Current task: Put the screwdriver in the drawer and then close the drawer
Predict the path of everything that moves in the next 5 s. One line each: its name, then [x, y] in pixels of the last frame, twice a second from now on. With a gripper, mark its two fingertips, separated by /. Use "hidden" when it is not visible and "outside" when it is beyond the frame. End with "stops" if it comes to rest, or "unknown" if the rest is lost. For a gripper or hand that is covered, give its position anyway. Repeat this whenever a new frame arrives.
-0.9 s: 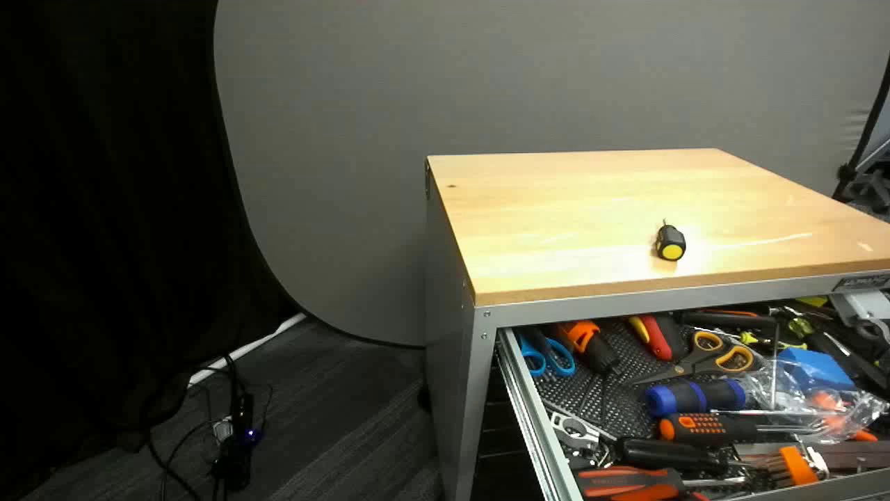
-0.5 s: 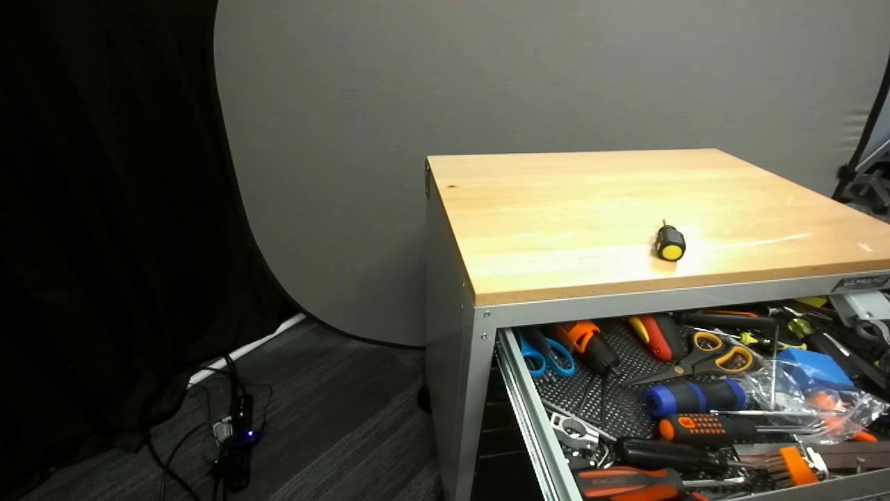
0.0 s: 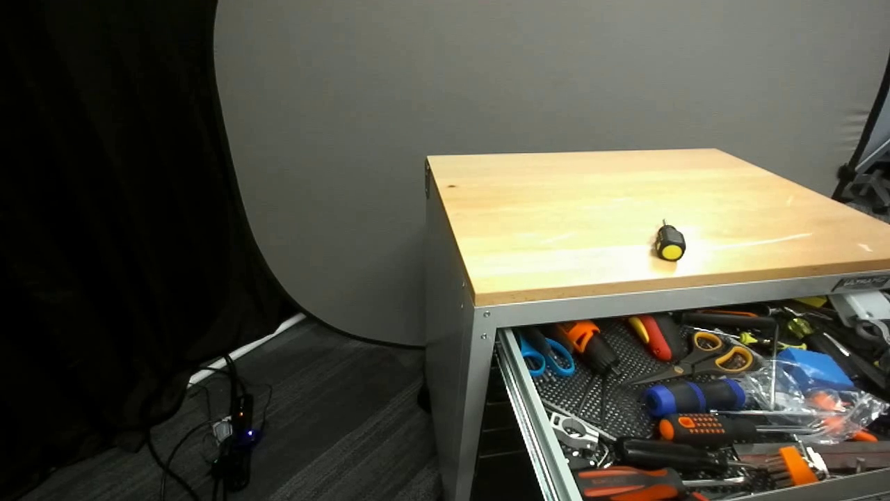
black and yellow screwdriver: [670, 241] [670, 241] [670, 241] [670, 241] [670, 241] [670, 241] [670, 241] [671, 241] [675, 243] [734, 245] [837, 300]
gripper: outside outside outside/[841, 131] [856, 185]/[761, 166] [786, 211]/[704, 192] [744, 221]/[671, 202] [714, 229]/[647, 212] [702, 239]/[646, 227] [683, 252]/[658, 246] [752, 252]/[723, 247] [869, 306]/[831, 300]

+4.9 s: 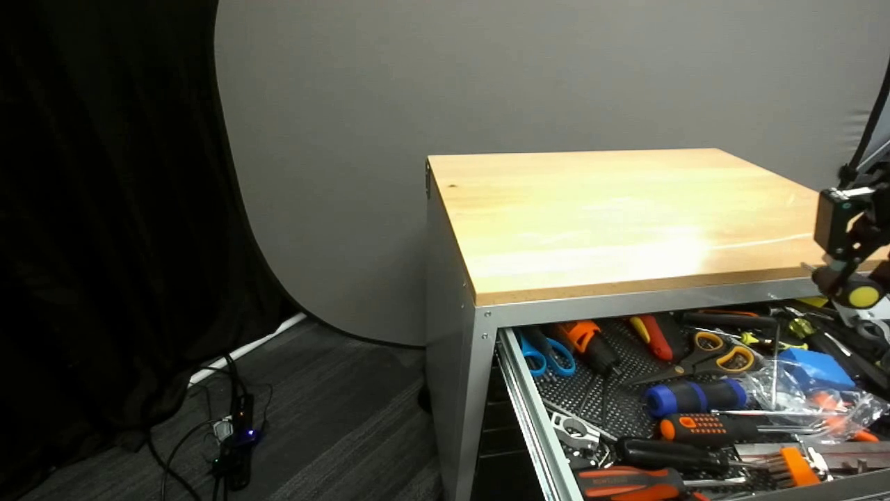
black and yellow screwdriver: [847, 285] [774, 394] [770, 401] [772, 402] [765, 396] [742, 374] [713, 346] [685, 322] hidden hidden hidden
metal tool drawer with black front: [726, 406] [726, 406] [726, 406] [726, 406] [721, 401] [708, 385] [692, 366] [681, 350] [673, 339] [668, 330] [667, 330]
gripper: [865, 295]/[827, 290] outside/[825, 342] outside outside outside outside [801, 440]/[800, 440] [732, 396]/[732, 396] [689, 362]/[688, 362] [662, 337]/[662, 337] [708, 319]/[679, 307]

